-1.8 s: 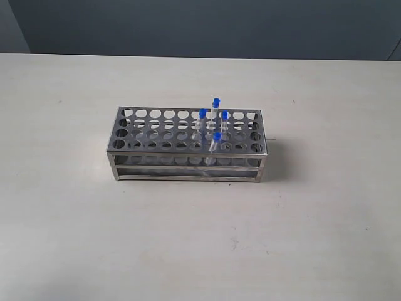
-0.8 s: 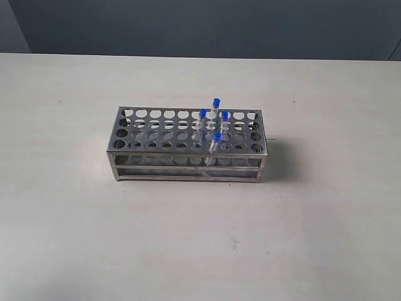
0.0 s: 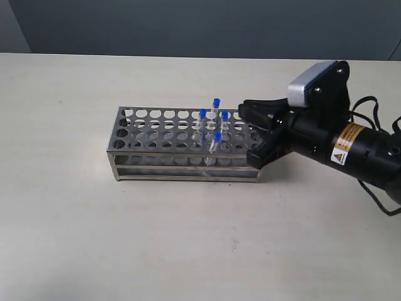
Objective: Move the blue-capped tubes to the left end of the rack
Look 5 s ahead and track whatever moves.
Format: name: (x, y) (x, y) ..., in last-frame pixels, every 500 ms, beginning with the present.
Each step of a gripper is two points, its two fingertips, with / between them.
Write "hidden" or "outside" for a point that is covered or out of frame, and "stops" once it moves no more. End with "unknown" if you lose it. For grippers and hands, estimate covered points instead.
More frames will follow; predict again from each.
blue-capped test tube: (212, 152) (212, 152) (213, 149) (196, 87) (151, 67) (127, 86) (127, 101) (130, 114) stops
robot's right gripper: (241, 108)/(245, 105) (216, 145)/(234, 129) (208, 141)/(216, 133) (202, 58)/(209, 52) (124, 49)/(131, 42) (117, 75)/(123, 70) (119, 92)/(125, 87) (118, 91)/(133, 81) (206, 12)/(224, 1) (218, 99)/(234, 89) (217, 113)/(232, 105)

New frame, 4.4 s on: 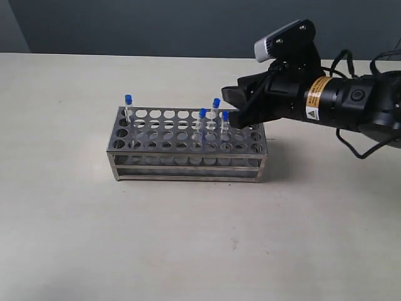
blue-capped test tube: (224, 130) (224, 130) (224, 130) (197, 110) (141, 73) (134, 102) (128, 126) (129, 129) stops
robot's right gripper: (222, 94)/(238, 83) (217, 109)/(232, 101) (220, 116)/(230, 110) (224, 73)/(231, 69) (116, 62)/(123, 56) (114, 98)/(120, 92) (114, 115)/(125, 104) (145, 42)/(162, 28) (180, 101)/(195, 90) (188, 107)/(203, 97) (191, 113)/(197, 109)

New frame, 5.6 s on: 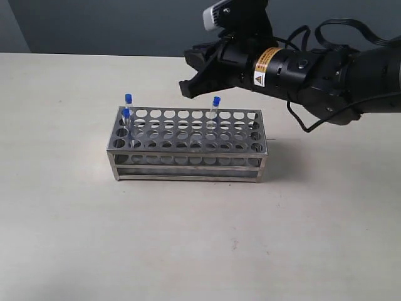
blue-capped test tube: (212, 117) hidden hidden hidden (212, 117) (212, 117) (212, 117) (212, 114) (189, 114) (151, 115) (113, 115)
robot's right gripper: (187, 57)/(193, 53) (116, 68)/(122, 63) (104, 103)/(110, 97) (97, 111)/(107, 102) (120, 49)/(134, 37) (213, 62)/(226, 55) (204, 91)/(225, 81) (207, 98)/(215, 94) (208, 57)/(214, 54) (132, 74)/(138, 69) (92, 89)/(99, 82)

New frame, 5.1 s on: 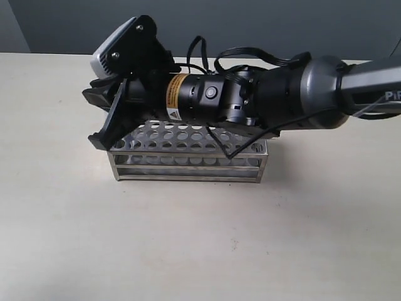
blue-capped test tube: (106, 115) (111, 128) (117, 140) (122, 152) stops
robot's right gripper: (87, 94)/(93, 87) (97, 125)/(103, 118) (106, 98)/(115, 90) outside outside outside outside outside stops

